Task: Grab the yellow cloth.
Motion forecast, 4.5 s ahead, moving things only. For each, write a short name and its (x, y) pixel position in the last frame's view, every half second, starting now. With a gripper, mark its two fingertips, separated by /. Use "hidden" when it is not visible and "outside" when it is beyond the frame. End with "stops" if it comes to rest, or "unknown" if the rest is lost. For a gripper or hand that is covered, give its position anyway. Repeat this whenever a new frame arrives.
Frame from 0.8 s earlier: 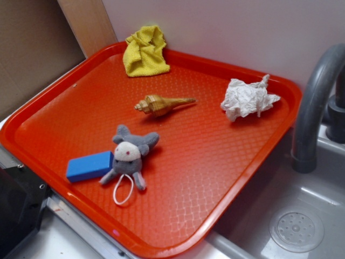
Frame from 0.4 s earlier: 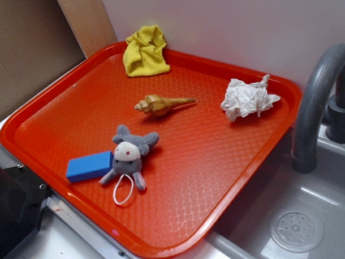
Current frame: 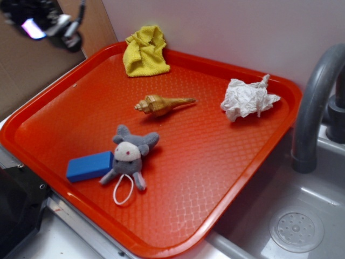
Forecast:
yellow cloth: (146, 52) (146, 52) (146, 52) (146, 51) (147, 49) (149, 46) (148, 46) (140, 48) (104, 52) (60, 39)
robot's right gripper: (44, 34)/(73, 43) (83, 56)/(106, 63) (84, 55)/(107, 62) (118, 61)/(141, 62) (125, 67)/(149, 70) (128, 59)/(152, 66) (135, 58)/(152, 63) (130, 66)/(139, 68) (90, 65)/(96, 68) (56, 60)/(62, 64)

